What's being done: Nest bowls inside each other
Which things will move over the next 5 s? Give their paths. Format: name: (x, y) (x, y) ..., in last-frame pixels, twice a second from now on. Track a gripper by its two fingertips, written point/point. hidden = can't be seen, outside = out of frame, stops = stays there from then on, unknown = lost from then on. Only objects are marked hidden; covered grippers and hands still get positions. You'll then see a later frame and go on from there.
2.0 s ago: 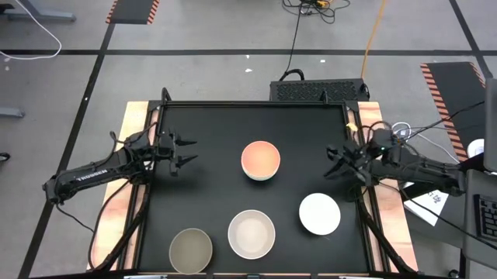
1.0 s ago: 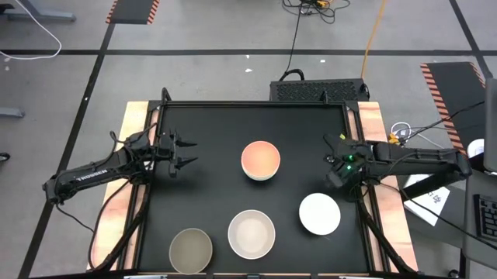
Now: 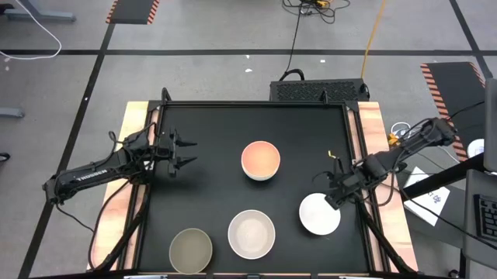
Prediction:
white bowl: (320, 214) (320, 213) (318, 209) (305, 190) (291, 171) (276, 151) (268, 148) (263, 151) (261, 155) (261, 157) (261, 160)
right gripper: (325, 198)/(335, 205) (326, 201)/(333, 206) (325, 200)/(329, 203) (315, 180)/(319, 183) (302, 160)/(305, 163) (283, 140)/(286, 143) (272, 137)/(276, 139) (266, 140)/(270, 141) (263, 143)/(267, 145) (262, 145)/(265, 147) (261, 148)/(265, 150)

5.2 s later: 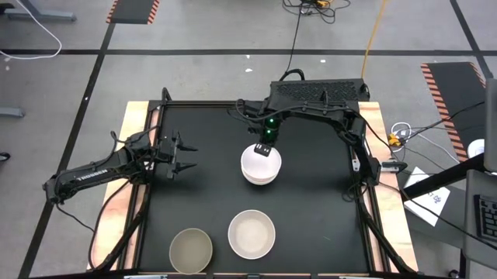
left gripper: (199, 150)/(196, 164) (199, 150)/(196, 164) (199, 150)/(196, 165) (199, 151)/(196, 165) (199, 151)/(196, 166) (199, 151)/(196, 166) (199, 150)/(196, 165) (198, 147)/(197, 161) (198, 155)/(195, 168) (200, 174)/(193, 187) (201, 196)/(192, 208)
right gripper: (261, 150)/(265, 151) (259, 150)/(264, 151) (256, 149)/(265, 152) (258, 147)/(270, 152) (278, 141)/(290, 151) (296, 150)/(309, 160) (301, 163)/(312, 167) (302, 166)/(312, 170) (303, 173)/(312, 172) (304, 177)/(312, 174) (304, 177)/(312, 174)

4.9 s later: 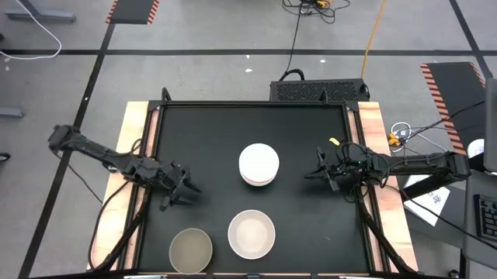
olive-grey bowl: (190, 251) (190, 251) (190, 251) (190, 251) (189, 250) (201, 231) (222, 202) (243, 172) (263, 157) (260, 160) (262, 169)
left gripper: (202, 191)/(193, 204) (198, 215)/(188, 223) (191, 230)/(176, 236) (193, 232)/(177, 241) (187, 234)/(178, 239) (194, 218)/(190, 220) (214, 188)/(210, 190) (234, 159)/(230, 161) (253, 145)/(249, 146) (256, 148)/(252, 150) (257, 156)/(253, 157)

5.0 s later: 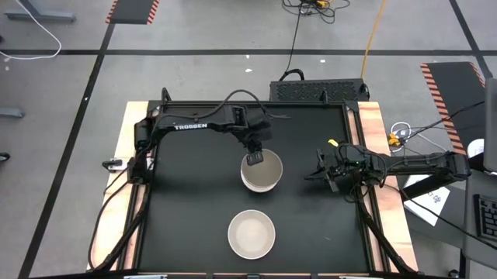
left gripper: (257, 156)/(253, 157) (259, 157)/(255, 159) (259, 159)/(255, 160) (260, 161)/(254, 163) (262, 163)/(252, 166) (257, 152)/(248, 159) (247, 133)/(245, 147) (227, 144)/(226, 158) (213, 147)/(215, 161) stops
right gripper: (304, 178)/(311, 175) (304, 178)/(311, 175) (304, 178)/(311, 175) (304, 178)/(311, 175) (304, 178)/(311, 175) (304, 178)/(311, 175) (304, 178)/(311, 175) (310, 176)/(316, 173) (308, 170)/(313, 168) (304, 168)/(305, 164) (294, 166)/(294, 155)

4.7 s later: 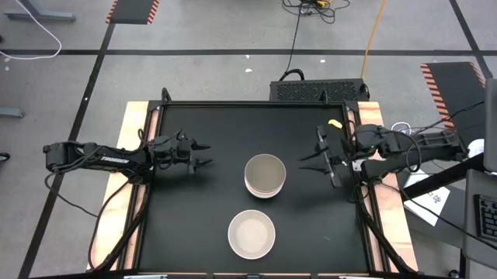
right gripper: (298, 167)/(299, 160) (290, 165)/(291, 151) (289, 198)/(284, 189) (284, 225)/(277, 213) (279, 247)/(271, 234) (277, 247)/(268, 235) (275, 246)/(267, 234) (272, 243)/(262, 235) (269, 235)/(258, 228) (270, 232)/(260, 224) (272, 233)/(263, 225)

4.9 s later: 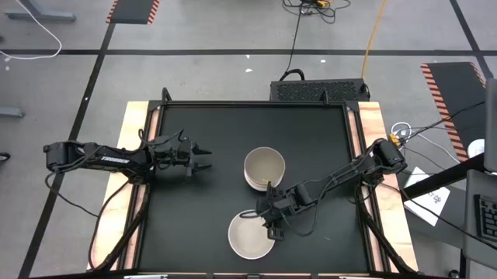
right gripper: (272, 234)/(262, 226) (273, 231)/(264, 222) (273, 227)/(265, 218) (275, 224)/(267, 214) (276, 225)/(269, 216) (276, 229)/(268, 220) (275, 230)/(269, 222) (275, 230)/(270, 223) (275, 229)/(271, 224) (276, 228)/(273, 225) (278, 226)/(275, 223)

